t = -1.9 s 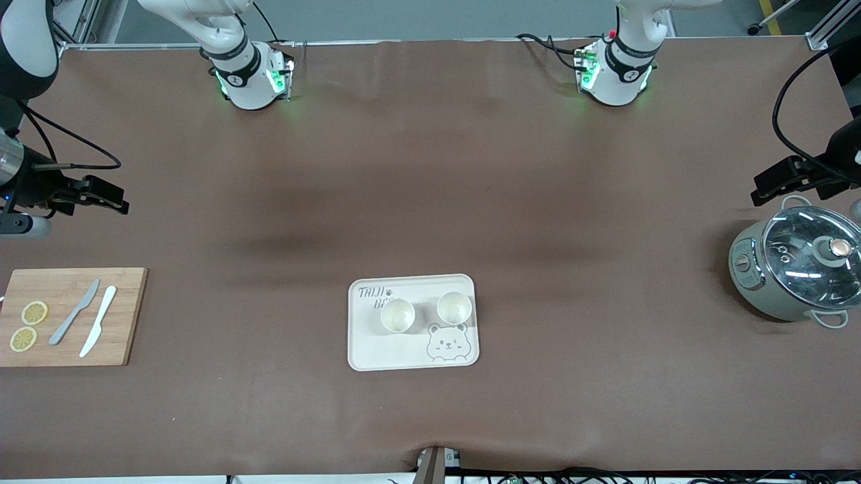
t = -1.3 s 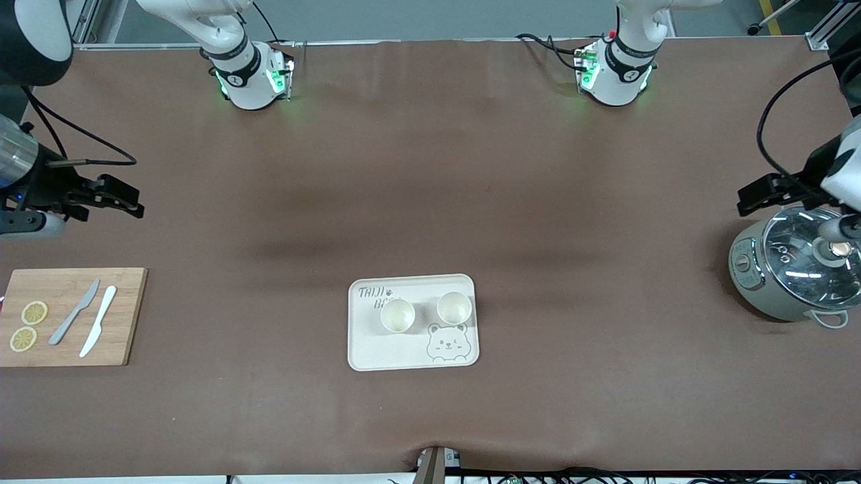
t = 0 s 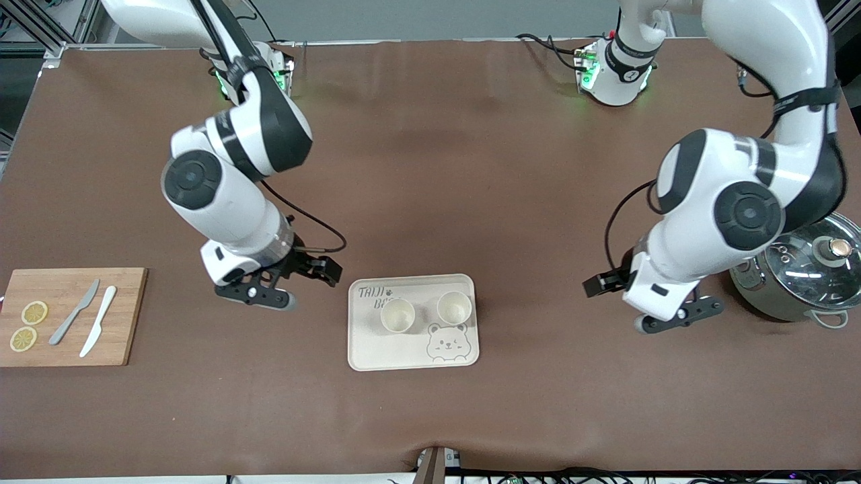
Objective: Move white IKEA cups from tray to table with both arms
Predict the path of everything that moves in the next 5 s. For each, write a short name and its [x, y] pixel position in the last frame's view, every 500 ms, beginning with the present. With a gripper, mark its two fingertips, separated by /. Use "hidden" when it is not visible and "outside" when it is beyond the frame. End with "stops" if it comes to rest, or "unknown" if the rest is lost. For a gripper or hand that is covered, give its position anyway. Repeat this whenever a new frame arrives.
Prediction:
white cup: [397, 316] [397, 316] [397, 316] [397, 316] [397, 316] [397, 316] [394, 321] [392, 321] [385, 316] [353, 318] [308, 323]
white cup: [453, 308] [453, 308] [453, 308] [453, 308] [453, 308] [454, 308] [457, 319] [473, 327] [517, 334] [561, 341] [595, 348]
robot's left gripper: [594, 291]/[638, 278] [524, 307]/[564, 292] [476, 314]/[512, 298] [455, 310]/[489, 296] [451, 308]/[484, 295] [458, 311]/[473, 305] [469, 315]/[469, 315] [483, 323]/[484, 322] [526, 328]/[527, 328] [579, 337]/[580, 336] [618, 341]/[619, 341]
robot's right gripper: [290, 274]/[332, 281] [319, 300]/[358, 307] [347, 307]/[384, 311] [355, 314]/[390, 319] [360, 316]/[395, 320] [365, 319]/[393, 322] [376, 322]/[383, 322] [380, 323]/[381, 323] [378, 318]/[380, 318] [352, 320]/[353, 320] [284, 324]/[286, 324]

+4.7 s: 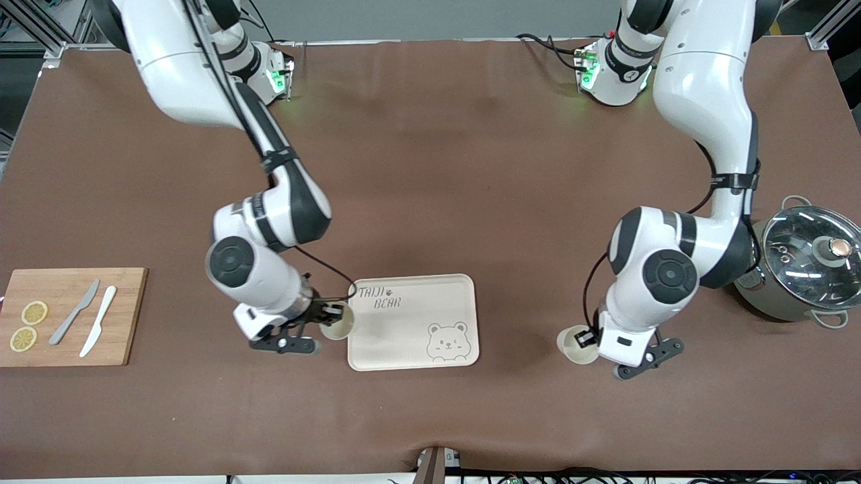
white cup: [336, 320] [291, 325] [246, 329] [247, 336] stops
white cup: [577, 344] [606, 350] [635, 356] [653, 360] stops
robot's left gripper: [594, 339]/[595, 338] [629, 342]/[630, 341] [651, 350]/[652, 349] [670, 356]/[671, 356] [665, 358]/[675, 352] [662, 367]/[691, 350] [678, 366]/[717, 350] [705, 334]/[752, 326] [729, 287]/[781, 280] [749, 244]/[805, 237] [757, 219]/[815, 213]
robot's right gripper: [328, 321]/[329, 321] [264, 325]/[265, 325] [230, 335]/[232, 334] [234, 342]/[236, 342] [237, 345]/[239, 345] [235, 347]/[243, 345] [217, 352]/[251, 344] [209, 340]/[247, 330] [169, 296]/[212, 287] [106, 238]/[156, 231] [55, 218]/[108, 214]

